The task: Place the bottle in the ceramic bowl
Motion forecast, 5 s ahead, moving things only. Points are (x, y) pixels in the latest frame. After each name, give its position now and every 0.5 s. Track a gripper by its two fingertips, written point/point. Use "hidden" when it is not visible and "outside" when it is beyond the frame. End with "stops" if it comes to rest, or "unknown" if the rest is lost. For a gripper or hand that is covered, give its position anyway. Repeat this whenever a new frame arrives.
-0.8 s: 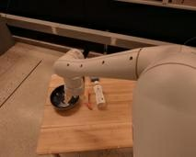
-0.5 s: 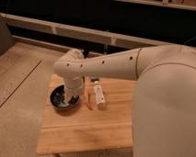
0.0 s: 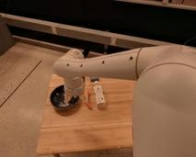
robot's right gripper: (69, 105)/(88, 102) (69, 105)/(88, 102) (69, 105)/(88, 102) (69, 97)/(88, 95) (68, 82)/(86, 80) (74, 84)/(92, 84) (81, 84)/(98, 85) (81, 86)/(97, 88) (86, 85)/(101, 85) (89, 91)/(103, 91) (91, 96)/(104, 93)

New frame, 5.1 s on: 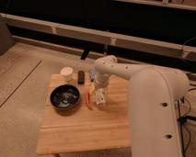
clear plastic bottle with white label: (99, 96) (99, 96) (96, 93) (93, 78) (89, 72) (77, 78) (69, 88) (64, 91) (65, 92) (65, 91) (64, 95)
robot's right gripper: (91, 96)/(105, 94) (93, 98)/(102, 96) (94, 94)/(95, 94) (92, 79)/(93, 79) (89, 77)/(90, 77) (76, 85)/(77, 84) (69, 91)/(70, 90) (64, 94)/(64, 93) (62, 96)/(69, 91) (61, 97)/(73, 88) (60, 96)/(73, 87)

